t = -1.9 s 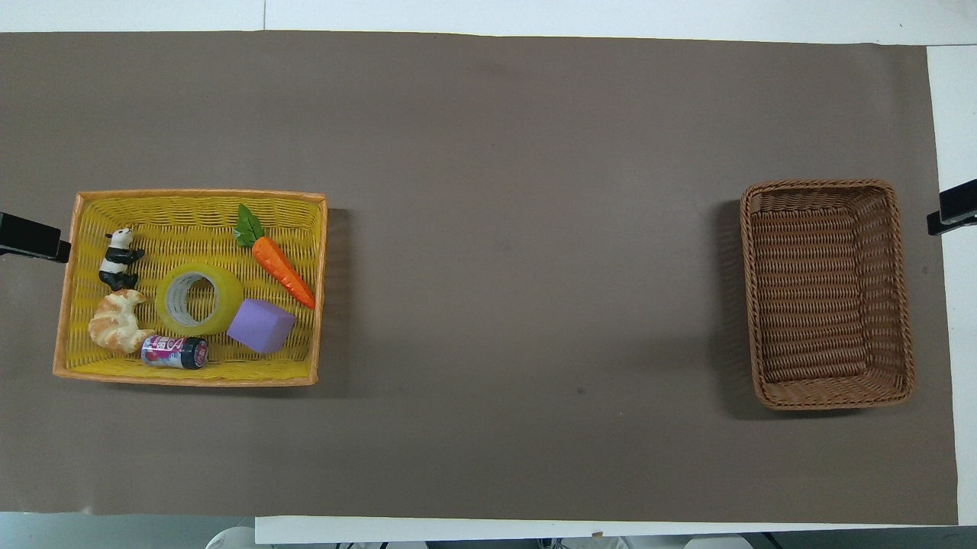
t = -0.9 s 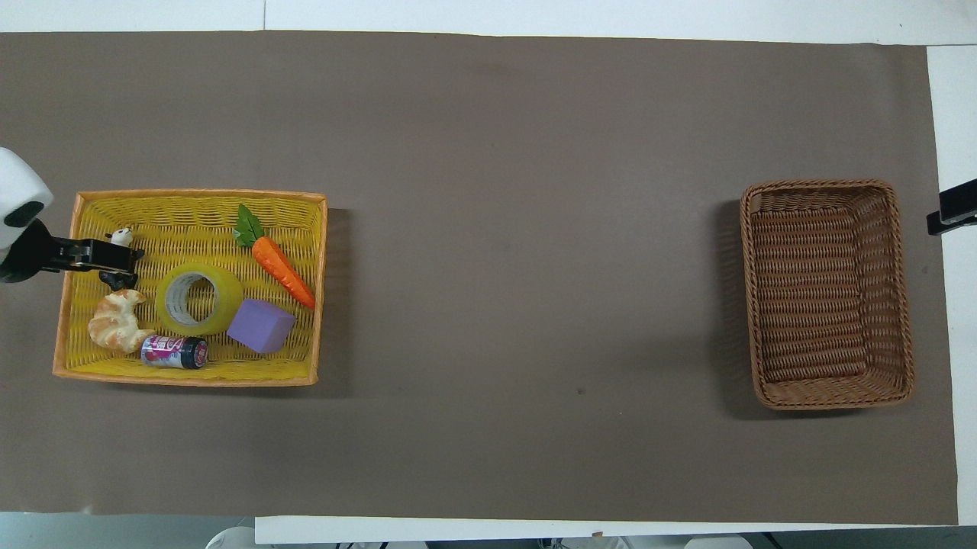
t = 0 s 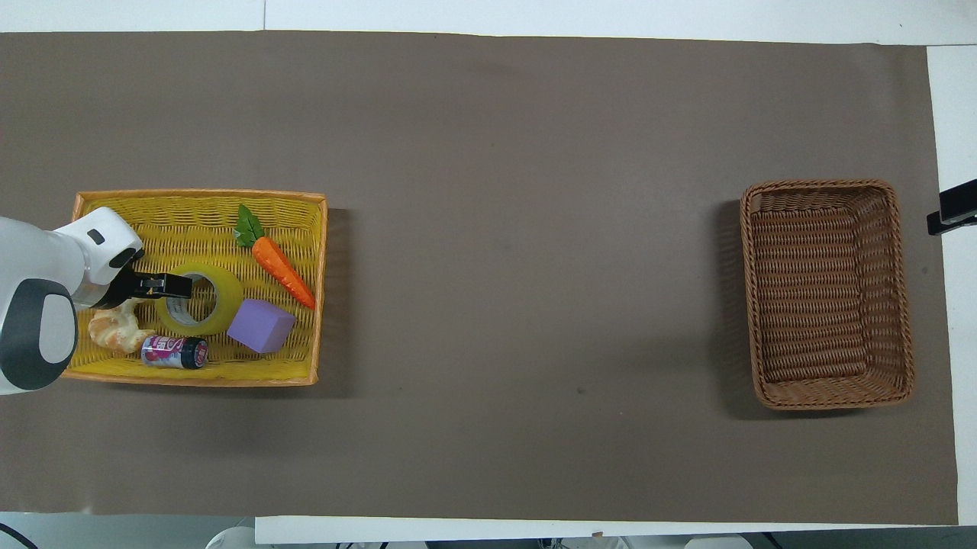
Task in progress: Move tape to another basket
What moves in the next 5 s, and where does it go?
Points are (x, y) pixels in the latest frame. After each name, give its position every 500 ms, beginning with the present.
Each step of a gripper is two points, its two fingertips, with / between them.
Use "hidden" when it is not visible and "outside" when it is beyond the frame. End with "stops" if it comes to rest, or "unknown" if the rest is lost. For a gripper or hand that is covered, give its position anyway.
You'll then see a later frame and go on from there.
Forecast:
yellow tape roll: (200, 299) (200, 299) (193, 286) (202, 232) (331, 203) (376, 198) (403, 197) (410, 201) (414, 203) stops
robot's left gripper: (183, 290)/(127, 291) (196, 299)/(152, 300) (170, 288)/(155, 289) (170, 237)/(157, 239) (303, 212)/(290, 218) (370, 209)/(357, 215) (373, 205)/(360, 211) (384, 212)/(371, 217) (386, 213)/(373, 219) stops
robot's right gripper: outside/(935, 226) outside/(935, 226) outside/(935, 226) outside/(935, 226) outside/(935, 226) outside/(904, 245) (802, 229)/(767, 227) (626, 213)/(603, 205) (532, 211)/(503, 198) (474, 226)/(439, 214) (468, 210)/(432, 195)

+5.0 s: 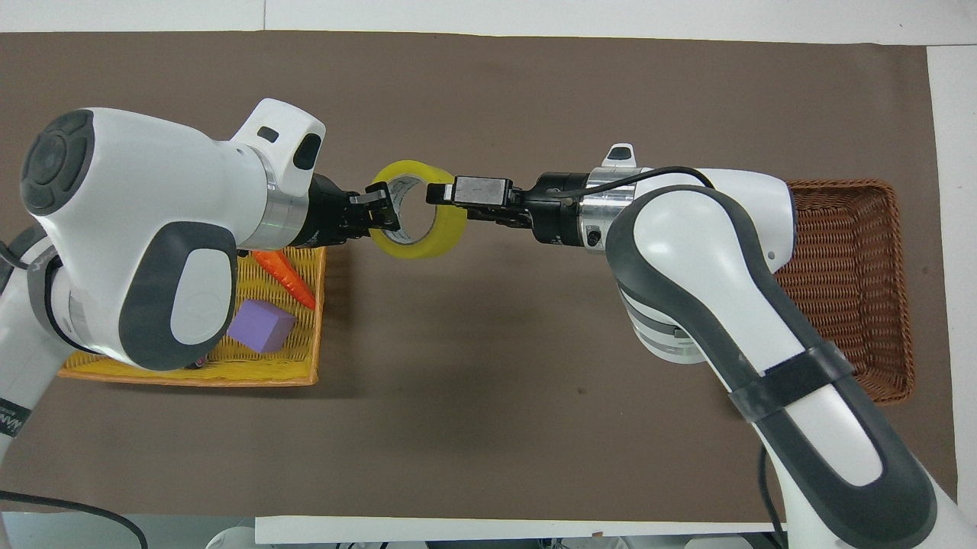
yellow tape roll: (417, 209) (417, 210) (417, 210) (415, 212) (457, 201) (670, 232) (811, 303) (809, 322) (806, 326) (809, 316) (811, 311)
robot's left gripper: (390, 219)/(377, 225) (391, 220)/(378, 227) (390, 221)/(377, 227) (395, 222)/(371, 233) (278, 225)/(216, 257) (83, 225)/(20, 250) (53, 233)/outside (48, 228)/outside (47, 228)/outside (78, 238)/outside (74, 241)/outside
robot's right gripper: (467, 210)/(431, 195) (459, 212)/(424, 199) (450, 209)/(429, 203) (449, 211)/(428, 204) (476, 203)/(457, 195) (690, 222)/(688, 215) (843, 301)/(849, 298) (820, 315)/(824, 315) (821, 317)/(822, 317) (834, 306)/(826, 312) (868, 275)/(842, 295)

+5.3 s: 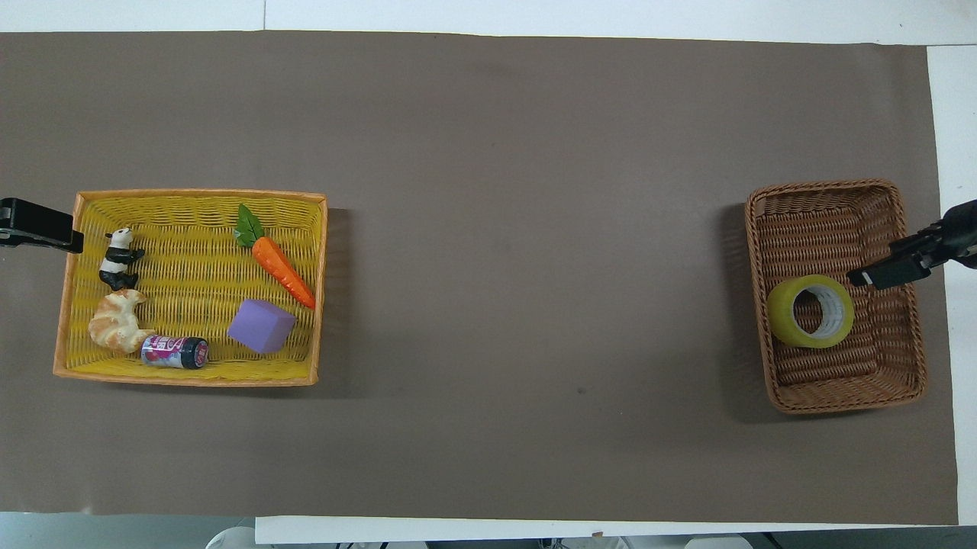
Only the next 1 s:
robot's right gripper: (890, 250)/(851, 278) (965, 234)/(896, 246) outside/(929, 238)

